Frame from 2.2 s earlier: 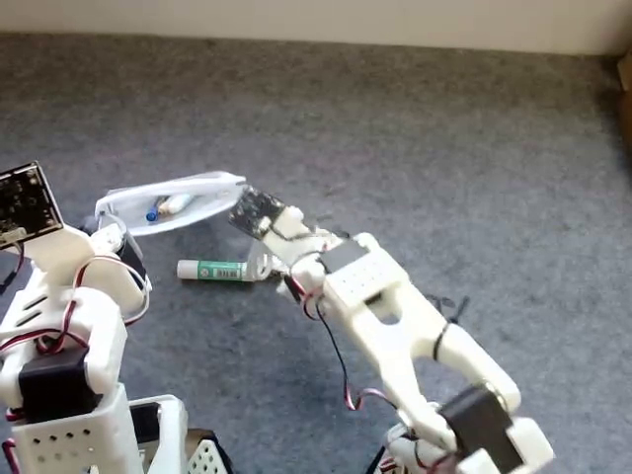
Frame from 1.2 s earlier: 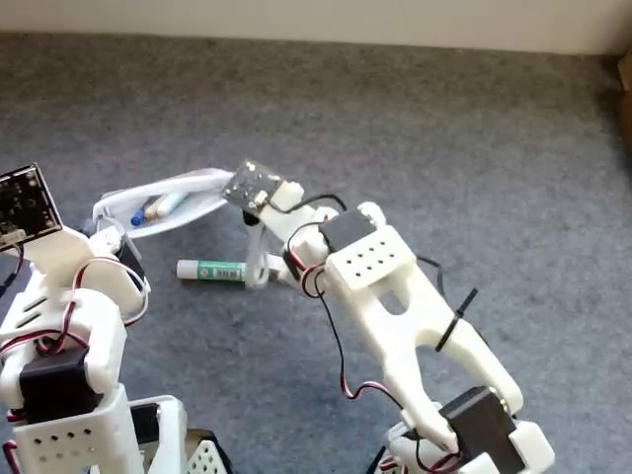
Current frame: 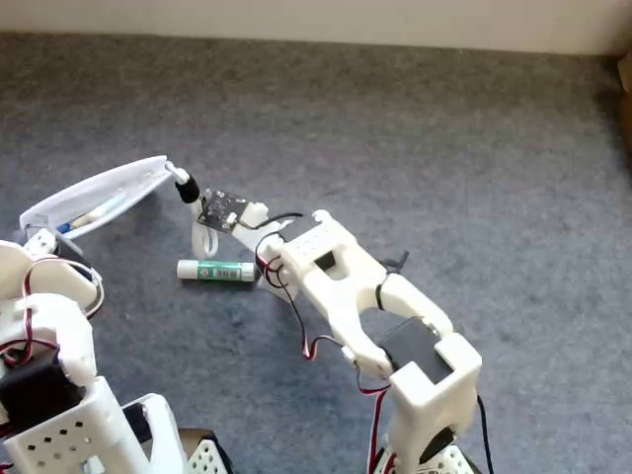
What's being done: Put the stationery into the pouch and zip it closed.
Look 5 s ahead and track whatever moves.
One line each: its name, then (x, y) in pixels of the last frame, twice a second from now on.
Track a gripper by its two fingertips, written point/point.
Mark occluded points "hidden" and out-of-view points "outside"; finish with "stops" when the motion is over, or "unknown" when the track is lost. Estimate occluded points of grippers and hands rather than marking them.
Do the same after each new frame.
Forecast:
translucent mesh zipper pouch: (97, 199) (121, 198) (166, 196) (211, 195) (211, 194) (211, 195) (212, 196) (196, 191) (142, 186) (71, 190) (71, 190)
blue pen: (90, 215) (113, 212) (155, 207) (197, 201) (197, 201) (197, 202) (198, 202) (182, 198) (156, 195) hidden hidden
beige pen: (95, 213) (117, 211) (159, 208) (200, 204) (200, 204) (200, 205) (201, 205) (201, 205) hidden hidden hidden
pastel pink and blue pen: (103, 208) (125, 207) (166, 204) (207, 201) (207, 201) (207, 202) (207, 202) (190, 200) (163, 196) hidden hidden
left gripper: (23, 225)/(29, 223) (46, 218)/(52, 216) (90, 205)/(97, 203) (133, 193)/(141, 191) (133, 192)/(141, 190) (134, 192)/(141, 190) (135, 192)/(143, 190) (118, 190)/(126, 188) (63, 191)/(70, 189) (0, 205)/(4, 203) (0, 205)/(4, 203)
right gripper: (268, 277)/(286, 255) (280, 273)/(293, 256) (299, 266)/(312, 251) (318, 259)/(331, 246) (242, 222)/(256, 204) (181, 194)/(197, 172) (184, 200)/(204, 173) (213, 221)/(242, 174) (246, 255)/(277, 203) (222, 276)/(251, 241) (212, 287)/(230, 259)

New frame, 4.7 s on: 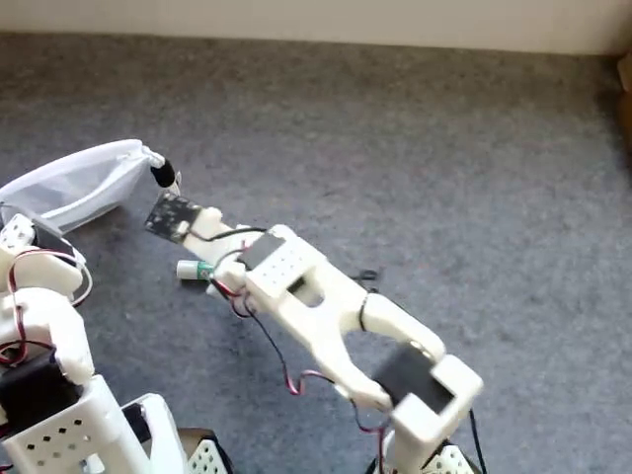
translucent mesh zipper pouch: (71, 190) (71, 190) (112, 179) (196, 178) (210, 182) (205, 187) stops
green and white glue stick: (216, 271) (218, 280) (272, 278) (334, 287) (355, 307) (367, 328) hidden hidden hidden (190, 168) (198, 178)
blue pen: hidden hidden hidden (197, 188) (195, 192) (191, 197) stops
pastel pink and blue pen: hidden hidden hidden (210, 188) (206, 193) (201, 200) (200, 201) (199, 201) hidden hidden hidden
left gripper: (0, 205)/(4, 203) (0, 205)/(4, 203) (36, 190)/(43, 188) (117, 176)/(124, 173) (130, 178)/(138, 175) (125, 183)/(132, 181) stops
right gripper: (208, 281)/(234, 247) (215, 291)/(227, 267) (273, 294)/(284, 272) (336, 303)/(349, 284) (352, 317)/(365, 300) (356, 331)/(369, 315) (342, 315)/(356, 300) (324, 292)/(338, 277) (230, 222)/(251, 199) (156, 167)/(184, 137) (165, 171)/(197, 138)

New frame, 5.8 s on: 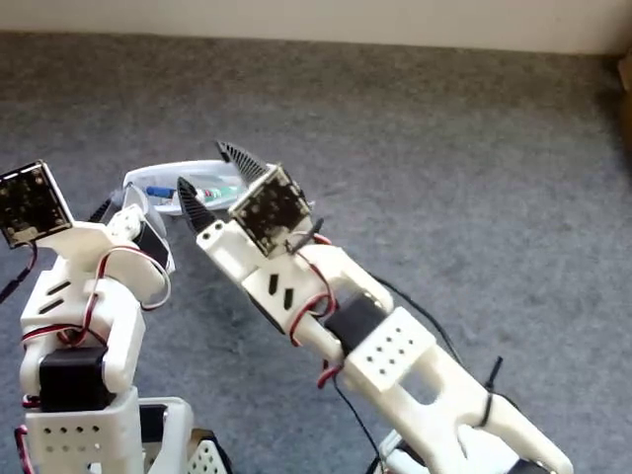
translucent mesh zipper pouch: (202, 189) (202, 189) (202, 189) (202, 189) (202, 189) (202, 189) (203, 194) (216, 226) (228, 258) (224, 247) (205, 204)
green and white glue stick: (211, 195) (208, 196) (208, 195) (207, 195) (206, 195) (206, 195) (208, 198) (217, 223) (226, 249) (221, 245) (203, 211)
left gripper: (123, 185)/(131, 183) (123, 185)/(131, 183) (123, 185)/(131, 183) (123, 185)/(131, 183) (123, 185)/(131, 183) (123, 185)/(131, 183) (125, 185)/(133, 183) (150, 173)/(181, 178) (175, 161)/(229, 174) (142, 179)/(208, 189) (82, 204)/(148, 217)
right gripper: (180, 177)/(216, 141) (275, 181)/(318, 151) (283, 206)/(322, 178) (279, 204)/(313, 182) (276, 193)/(303, 182) (282, 197)/(293, 192) (289, 228)/(299, 220) (297, 251)/(305, 242) (304, 274)/(312, 265) (291, 238)/(299, 229) (268, 169)/(278, 161)

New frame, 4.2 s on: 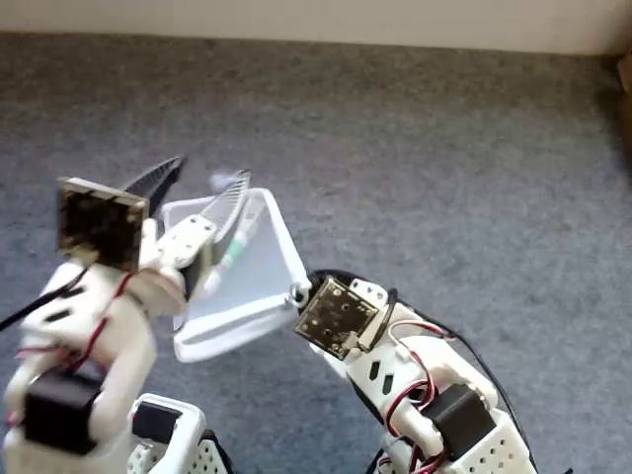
translucent mesh zipper pouch: (233, 271) (217, 232) (197, 186) (217, 176) (236, 166) (307, 186) (359, 225) (378, 237) (383, 229) stops
green and white glue stick: (229, 259) (216, 236) (195, 195) (217, 183) (239, 172) (300, 196) (343, 222) (359, 228) (365, 224) stops
blue pen: hidden hidden (181, 195) (206, 171) (231, 148) hidden hidden hidden hidden hidden hidden
left gripper: (185, 156)/(248, 172) (114, 194)/(182, 200) (61, 211)/(125, 228) (112, 196)/(170, 205) (164, 180)/(215, 182) (236, 179)/(290, 184) (261, 185)/(310, 205) (268, 212)/(306, 254) (298, 236)/(326, 292) (329, 234)/(353, 293) (338, 231)/(360, 289)
right gripper: (307, 283)/(314, 274) (279, 207)/(288, 199) (261, 143)/(271, 136) (273, 180)/(283, 172) (286, 216)/(296, 208) (309, 266)/(319, 258) (333, 289)/(343, 281) (356, 279)/(366, 274) (370, 266)/(380, 261) (370, 261)/(380, 257) (370, 261)/(380, 257)

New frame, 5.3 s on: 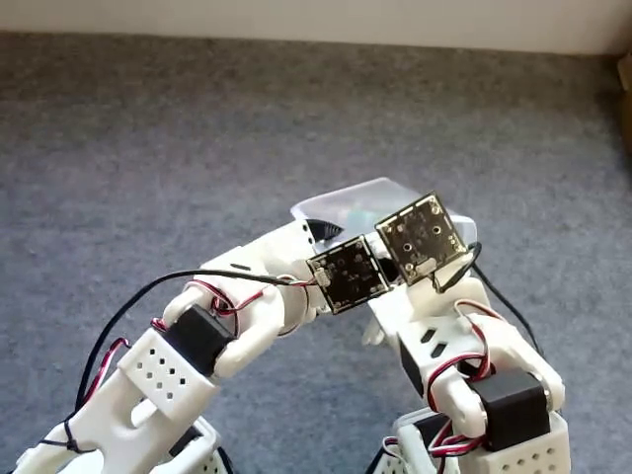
translucent mesh zipper pouch: (381, 227) (381, 223) (381, 225) (380, 223) (364, 221) (338, 230) (319, 231) (283, 218) (281, 269) (306, 313) (306, 313)
green and white glue stick: (363, 220) (363, 217) (363, 219) (363, 218) (356, 215) (348, 214) hidden hidden (288, 269) (307, 331) (307, 331)
left gripper: (344, 229)/(363, 287) (351, 230)/(368, 280) (353, 237)/(363, 266) (349, 244)/(357, 258) (338, 243)/(343, 257) (309, 251)/(315, 265) (279, 255)/(289, 267) (241, 236)/(268, 252) (217, 238)/(287, 280) (185, 245)/(237, 275) (170, 258)/(177, 261)
right gripper: (370, 261)/(380, 257) (370, 261)/(380, 257) (370, 261)/(380, 257) (376, 254)/(386, 250) (401, 231)/(411, 228) (430, 209)/(441, 206) (444, 204)/(458, 201) (451, 215)/(482, 210) (446, 240)/(505, 231) (443, 265)/(485, 258) (432, 289)/(445, 286)

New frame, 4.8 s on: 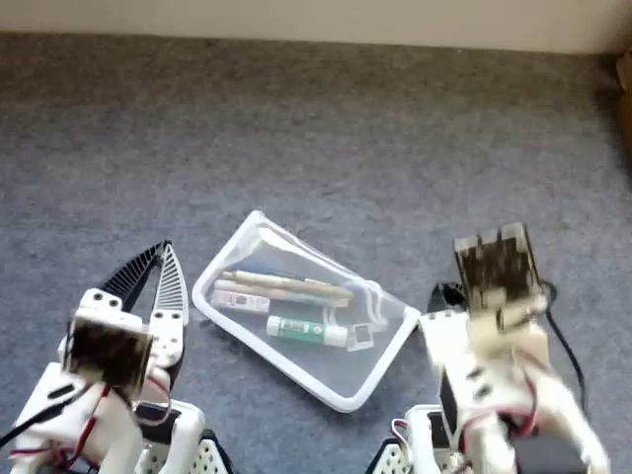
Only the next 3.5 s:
left gripper: (164, 241)/(170, 243) (180, 279)/(188, 282) (197, 293)/(205, 296) stops
right gripper: (438, 284)/(456, 281) (421, 301)/(430, 298) (408, 326)/(417, 323) (412, 317)/(421, 315) stops

